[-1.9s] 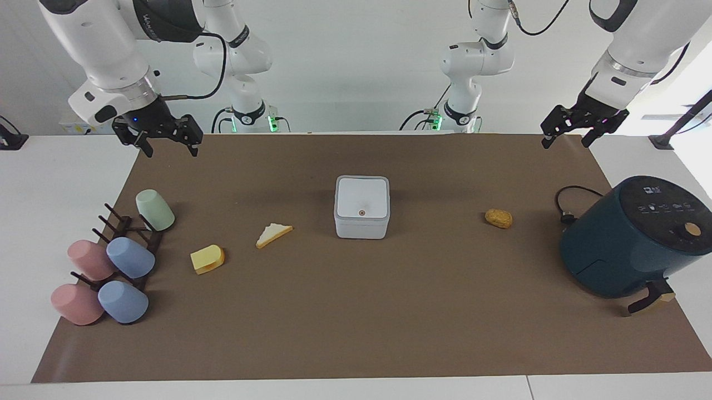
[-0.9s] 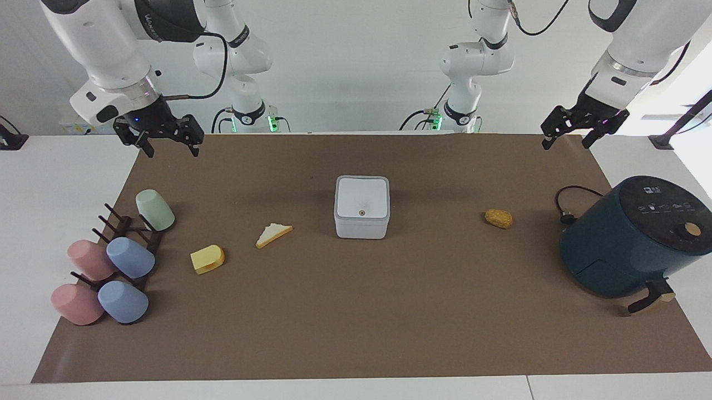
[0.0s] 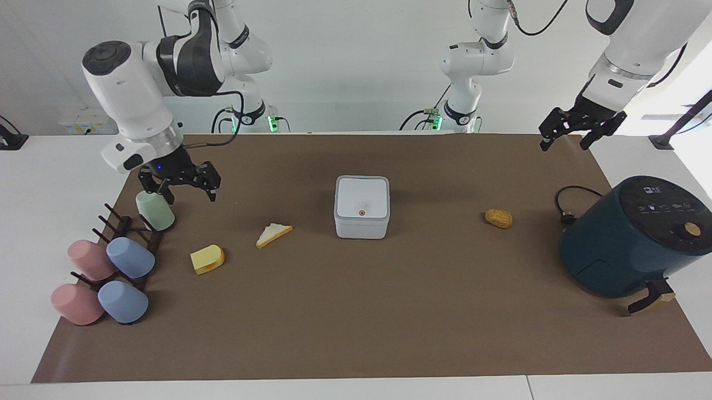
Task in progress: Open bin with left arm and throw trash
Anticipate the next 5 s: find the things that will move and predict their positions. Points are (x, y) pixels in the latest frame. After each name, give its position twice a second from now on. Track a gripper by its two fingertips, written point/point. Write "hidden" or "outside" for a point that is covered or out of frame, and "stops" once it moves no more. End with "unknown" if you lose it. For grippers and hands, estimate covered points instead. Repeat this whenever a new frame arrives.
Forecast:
yellow cheese wedge: (207, 259) (207, 259) (207, 259) (205, 259) (201, 260) (203, 253) (235, 234) (310, 203) (358, 196) (367, 208) (367, 216)
robot's left gripper: (547, 149)/(584, 146) (525, 165)/(534, 165) (441, 167)/(441, 167) (383, 189)/(383, 189) (366, 212)/(366, 212) (359, 212)/(360, 212) (393, 184)/(394, 184) (474, 170)/(474, 170) (523, 162)/(526, 162) (535, 139)/(566, 136) (544, 145)/(579, 140)
robot's right gripper: (179, 224)/(217, 219) (194, 244)/(228, 237) (197, 261)/(230, 250) (194, 266)/(220, 254) (201, 261)/(205, 259) (221, 242)/(224, 241) (243, 231)/(245, 230) (309, 203)/(312, 204) (360, 194)/(363, 195) (360, 190)/(368, 192) (344, 189)/(372, 193)

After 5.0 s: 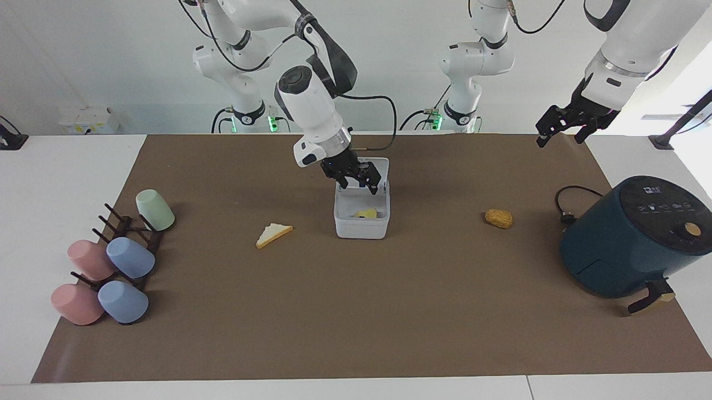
brown nugget: (498, 218) (498, 218) (498, 218) (498, 218) (498, 218) (499, 217) (501, 217) (478, 214) (416, 202) (372, 192) (352, 201)
robot's left gripper: (544, 145)/(579, 140) (539, 164)/(571, 157) (519, 191)/(536, 172) (504, 205)/(513, 183) (496, 219)/(502, 197) (496, 226)/(500, 207) (499, 223)/(502, 214) (468, 217)/(476, 210) (398, 201)/(411, 199) (363, 188)/(381, 188) (382, 191)/(413, 189)
robot's right gripper: (345, 188)/(373, 192) (284, 221)/(317, 214) (273, 225)/(304, 213) (258, 225)/(289, 212) (273, 231)/(291, 208) (282, 244)/(287, 219) (280, 244)/(282, 220) (281, 241)/(282, 227) (281, 236)/(282, 232) (280, 235)/(281, 232) (271, 227)/(272, 224)

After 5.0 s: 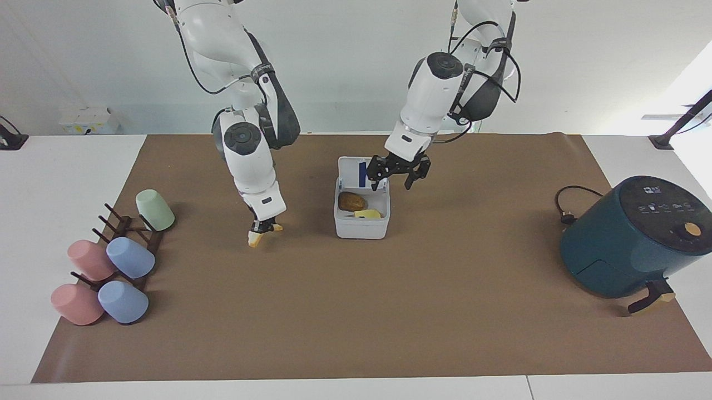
triangular bread slice: (263, 234) (290, 208) (329, 196) (356, 194) (358, 207) (355, 212) stops
robot's left gripper: (379, 191)/(410, 189) (459, 184)/(491, 182) (519, 164)/(553, 163) (540, 146)/(577, 143) (553, 151)/(590, 148) (548, 145)/(585, 143) stops
robot's right gripper: (271, 228)/(272, 225) (297, 209)/(300, 207) (359, 187)/(363, 186) (363, 193)/(368, 191) (348, 195)/(378, 188) (291, 192)/(328, 187) (189, 153)/(232, 153) (163, 153)/(204, 155) (160, 144)/(201, 145) (152, 143)/(193, 145) (149, 142)/(189, 145)

